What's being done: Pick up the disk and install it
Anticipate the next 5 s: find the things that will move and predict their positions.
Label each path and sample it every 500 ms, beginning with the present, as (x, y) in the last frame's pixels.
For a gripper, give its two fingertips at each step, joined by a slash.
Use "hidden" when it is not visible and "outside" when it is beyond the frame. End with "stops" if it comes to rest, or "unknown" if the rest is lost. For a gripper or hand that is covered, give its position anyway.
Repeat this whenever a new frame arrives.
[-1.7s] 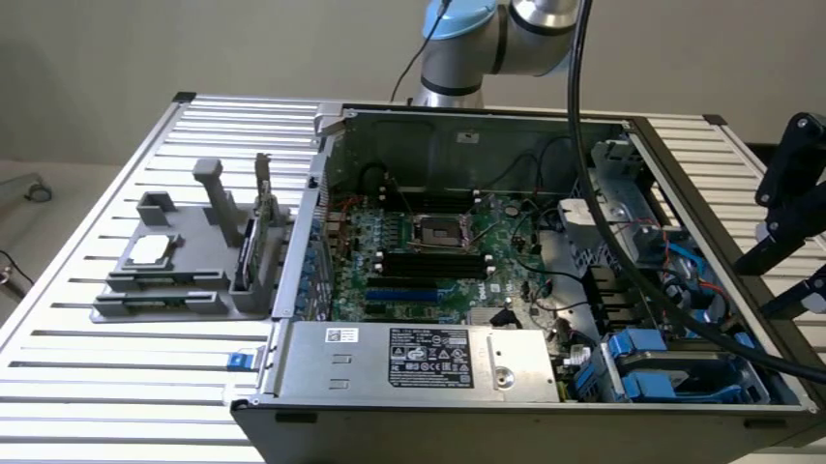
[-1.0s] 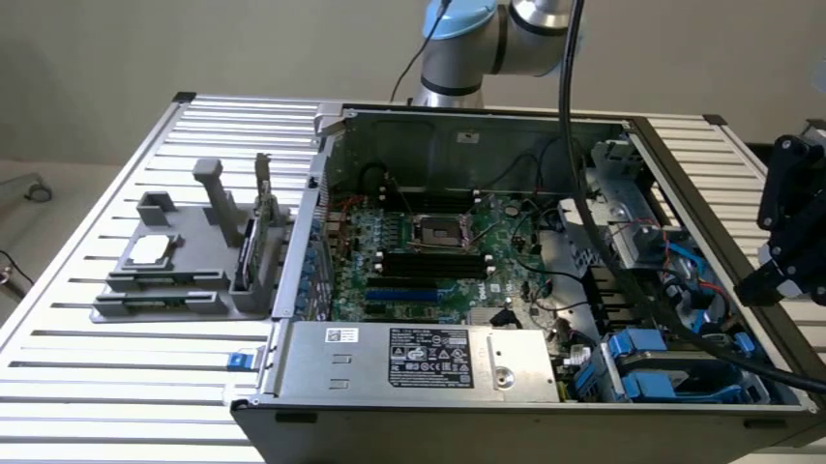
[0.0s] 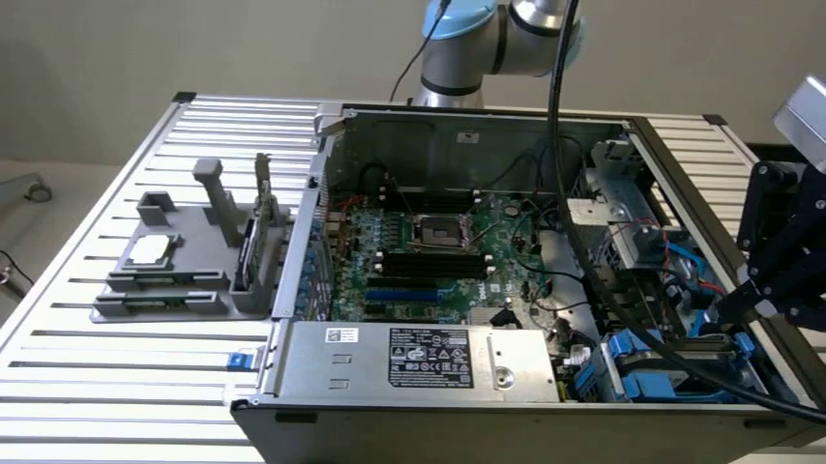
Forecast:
gripper: (732, 317)/(733, 318) (725, 324)/(726, 325) (718, 331)/(719, 332) (711, 337)/(712, 337) (702, 342)/(703, 343) (694, 346)/(695, 347) (688, 346)/(688, 347) (683, 343)/(683, 343) (680, 344)/(680, 344) stops

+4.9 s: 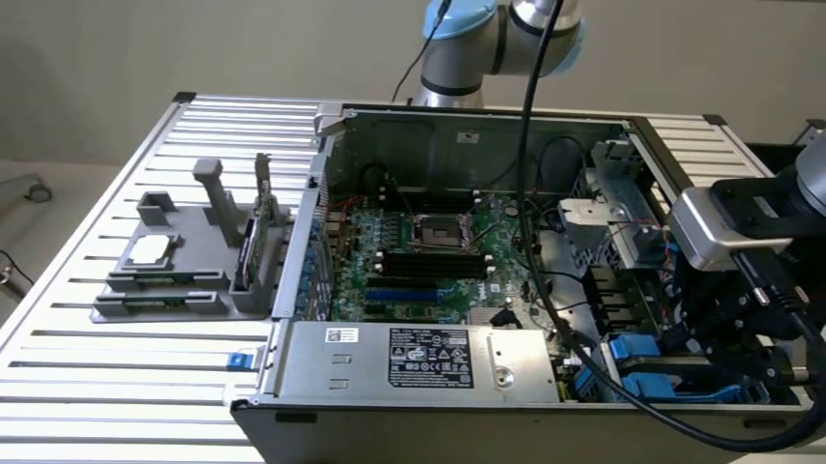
gripper: (676, 348)/(676, 348) (675, 349)/(675, 349) (674, 349)/(674, 350) (673, 350)/(674, 350) (685, 339)/(685, 339) (693, 331)/(694, 331) stops

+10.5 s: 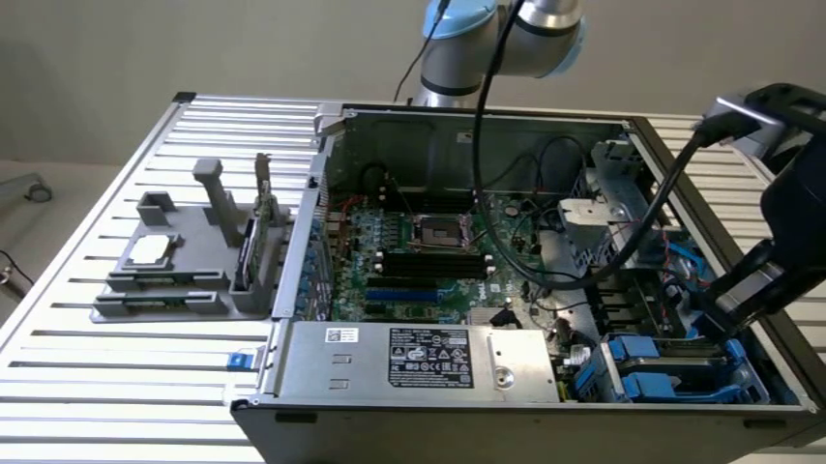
gripper: (710, 332)/(709, 333) (711, 333)/(711, 334) (712, 334)/(712, 335) (714, 335)/(713, 336) (715, 336)/(714, 337) (716, 338)/(715, 338) (717, 339)/(716, 339) (718, 340)/(717, 340) (728, 343)/(709, 340) (739, 347)/(700, 338) (743, 350)/(698, 336)

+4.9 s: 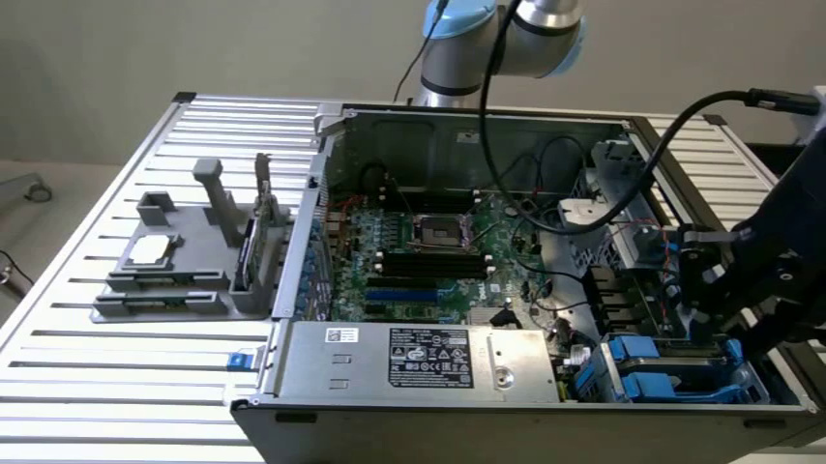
gripper: (743, 350)/(698, 337) (737, 351)/(704, 339) (732, 351)/(709, 341) (732, 353)/(709, 342) (728, 357)/(706, 345) (726, 360)/(704, 347) (725, 356)/(703, 344) (723, 354)/(702, 341) stops

